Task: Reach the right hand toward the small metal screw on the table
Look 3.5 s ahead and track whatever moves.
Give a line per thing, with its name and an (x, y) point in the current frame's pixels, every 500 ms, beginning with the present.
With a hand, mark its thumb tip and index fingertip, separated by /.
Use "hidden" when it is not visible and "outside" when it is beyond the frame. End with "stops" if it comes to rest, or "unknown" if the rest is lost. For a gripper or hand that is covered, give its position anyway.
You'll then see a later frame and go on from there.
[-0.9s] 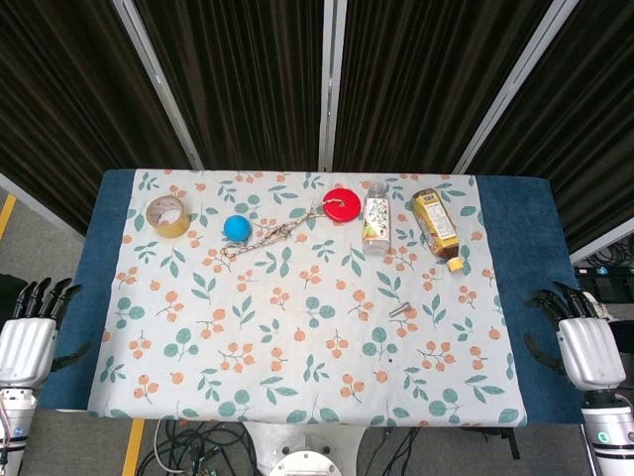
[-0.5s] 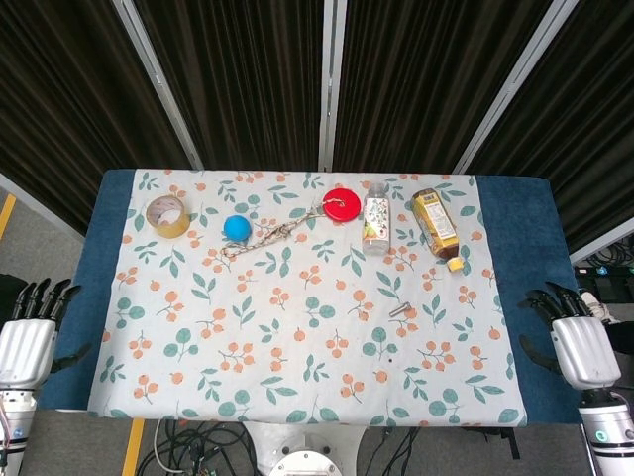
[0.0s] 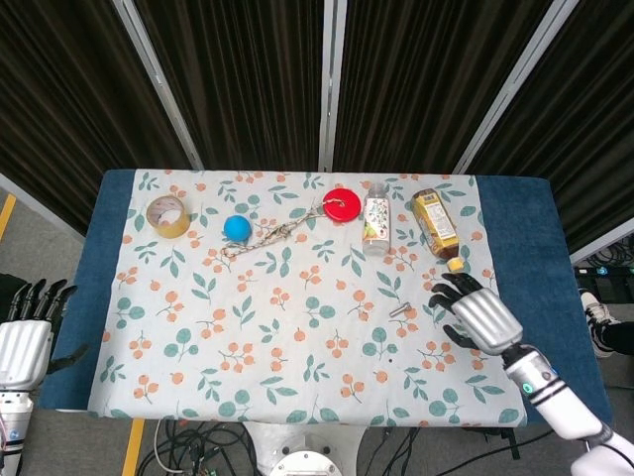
right robot hand: (445, 326)/(429, 304) (402, 318)/(385, 299) (395, 318)/(378, 301) (395, 318)/(378, 302) (395, 319)/(382, 304) (397, 320)/(393, 313) (398, 317)/(393, 310) (398, 315)/(390, 304)

